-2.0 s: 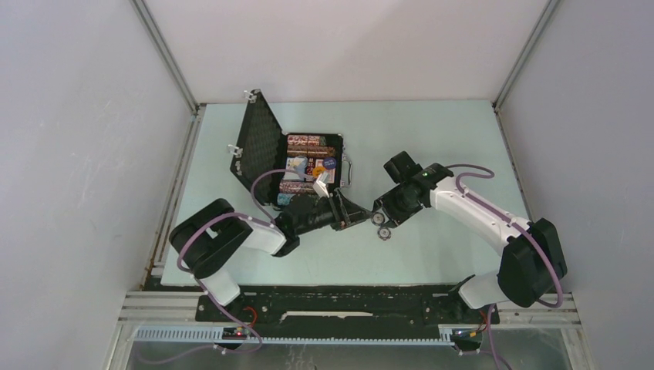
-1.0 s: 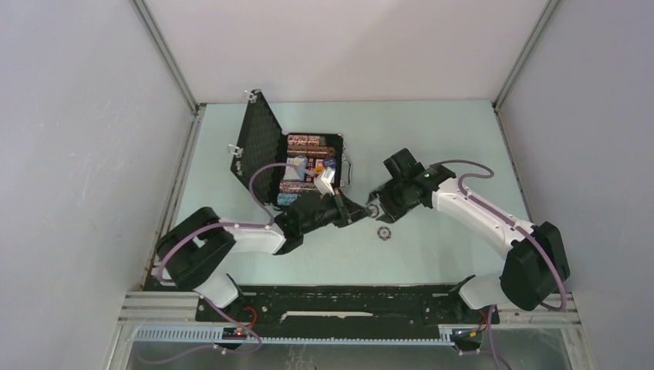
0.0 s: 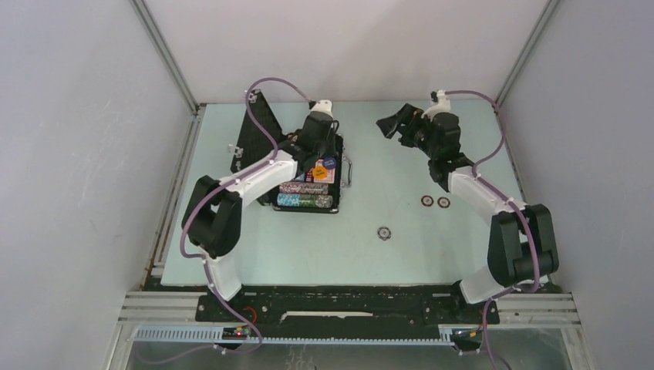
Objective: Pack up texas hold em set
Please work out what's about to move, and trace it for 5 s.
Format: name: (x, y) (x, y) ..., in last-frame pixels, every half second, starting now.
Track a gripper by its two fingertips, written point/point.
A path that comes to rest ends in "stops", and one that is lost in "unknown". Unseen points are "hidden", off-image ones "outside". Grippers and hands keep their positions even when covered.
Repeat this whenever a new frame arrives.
robot's left gripper: (332, 145)/(332, 145) (333, 175)/(333, 175) (329, 183)/(329, 183) (327, 186)/(329, 186) (325, 189)/(329, 189) (316, 181)/(333, 184) (303, 164)/(328, 175) (290, 175)/(315, 191) (289, 177)/(315, 193) stops
robot's right gripper: (380, 121)/(399, 127) (374, 128)/(394, 132) (372, 139)/(392, 142) (371, 140)/(391, 142) (370, 140)/(390, 142) (370, 147)/(390, 151) (360, 210)/(384, 209) (375, 235)/(400, 231) (375, 237)/(394, 233) (379, 237)/(390, 234) (377, 236)/(387, 234)

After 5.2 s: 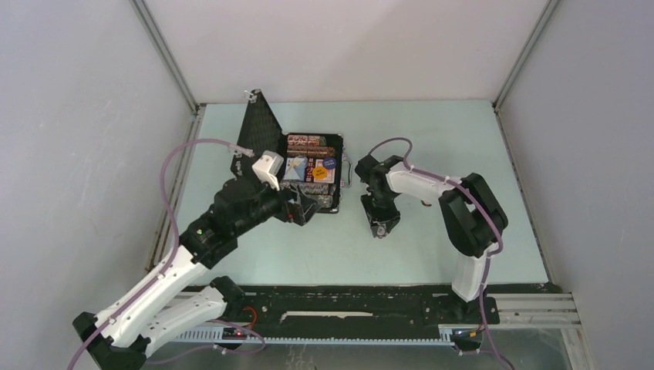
grey and white poker chip: (380, 231) (382, 225) (387, 223) (379, 215) (377, 214) (377, 217) hidden hidden hidden hidden hidden
robot's left gripper: (298, 192)/(322, 201) (319, 186)/(337, 184) (341, 187)/(349, 182) (362, 191)/(365, 185) (368, 204)/(371, 200) (370, 209)/(373, 206) (372, 212)/(374, 209) (370, 218)/(372, 217) (369, 218)/(370, 218) (368, 217)/(368, 217) (364, 216)/(364, 216)
robot's right gripper: (376, 234)/(387, 232) (377, 228)/(388, 226) (382, 226)/(393, 223) (373, 214)/(384, 210) (373, 216)/(384, 212) (373, 220)/(384, 216) (375, 222)/(385, 216) (369, 226)/(378, 219) (369, 224)/(377, 216) (368, 223)/(375, 214) (362, 223)/(377, 203)

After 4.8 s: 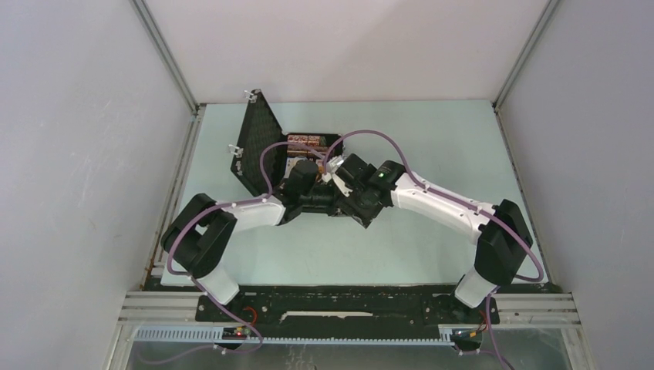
robot's left gripper: (365, 215)/(365, 215) (358, 212)/(358, 212) (330, 189)/(330, 189) (329, 183)/(329, 183) (332, 181)/(332, 181) (330, 182)/(331, 182) (324, 183)/(336, 184) (328, 181)/(343, 184) (327, 182)/(340, 185) (326, 185)/(337, 187) (325, 185)/(333, 186)
robot's right gripper: (363, 222)/(374, 207) (362, 209)/(382, 191) (390, 132)/(416, 136) (384, 142)/(410, 141) (381, 145)/(404, 141) stops

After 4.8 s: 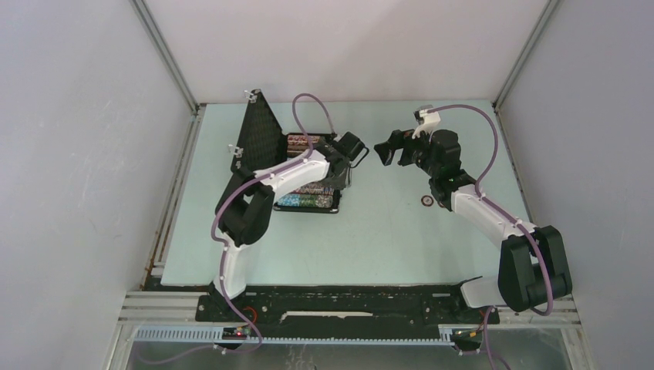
robot's left gripper: (325, 185)/(334, 186) (323, 186)/(332, 187) (311, 186)/(328, 188) (293, 157)/(323, 163) (300, 143)/(330, 158) (310, 157)/(338, 173) stops
robot's right gripper: (377, 145)/(399, 140) (376, 146)/(398, 140) (375, 148)/(397, 143) (370, 174)/(396, 169) (412, 186)/(438, 195) (441, 179)/(457, 201) (442, 190)/(453, 213) (444, 193)/(453, 214) (444, 195)/(452, 215) (443, 195)/(449, 211) (443, 198)/(446, 207)

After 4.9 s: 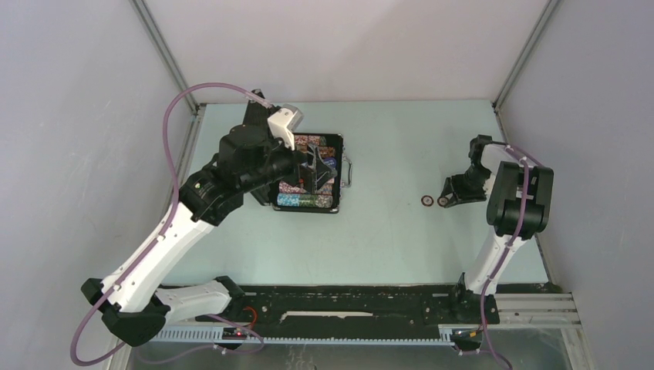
red and black poker chip: (442, 201) (441, 199) (431, 198) (428, 199) (427, 199) (427, 199) (427, 198) (427, 198) (415, 201) (404, 204) (381, 211)
red and black poker chip: (427, 200) (427, 200) (427, 200) (427, 200) (427, 200) (427, 200) (427, 199) (427, 199) (415, 202) (403, 205) (381, 212)
robot's left gripper: (309, 158)/(335, 171) (309, 158)/(335, 172) (310, 158)/(335, 172) (310, 158)/(335, 172) (310, 158)/(336, 172) (310, 158)/(336, 172) (310, 158)/(336, 172) (310, 159)/(336, 172) (314, 160)/(340, 172) (323, 184)/(346, 190) (346, 204)/(363, 204)
robot's right gripper: (443, 197)/(446, 207) (443, 196)/(446, 205) (430, 195)/(434, 204) (429, 195)/(432, 204) (425, 192)/(432, 208) (425, 194)/(431, 209) (425, 196)/(429, 204) (425, 196)/(429, 204) (425, 200)/(429, 208) (406, 199)/(412, 208) (379, 208)/(387, 216)

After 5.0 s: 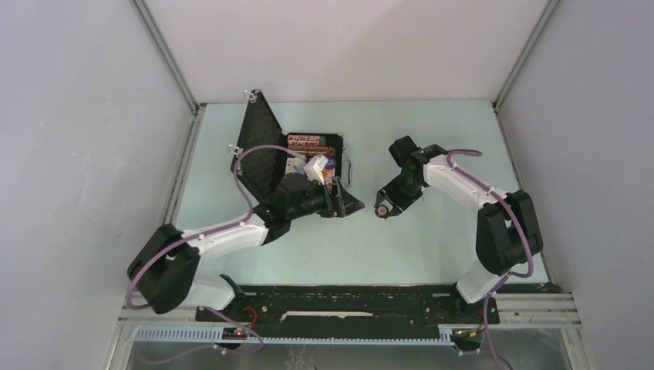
red and black poker chip: (381, 211) (378, 202) (377, 201) (376, 199) (374, 199) (355, 176) hidden hidden hidden hidden hidden
red and black poker chip: (381, 212) (378, 203) (377, 202) (376, 200) (374, 200) (355, 177) hidden hidden hidden hidden hidden
robot's left gripper: (347, 204)/(363, 204) (363, 201)/(374, 199) (371, 204)/(377, 202) (373, 205)/(375, 204) (375, 199)/(375, 199) (358, 184)/(358, 184) (347, 156)/(347, 156) (336, 148)/(336, 148) (335, 152)/(336, 152) (333, 152)/(340, 152) (268, 125)/(297, 122)
robot's right gripper: (379, 208)/(386, 216) (375, 200)/(382, 209) (373, 196)/(380, 206) (372, 197)/(379, 206) (370, 193)/(380, 208) (379, 149)/(396, 170) (374, 131)/(393, 136) (381, 133)/(398, 139) (379, 132)/(395, 138) stops

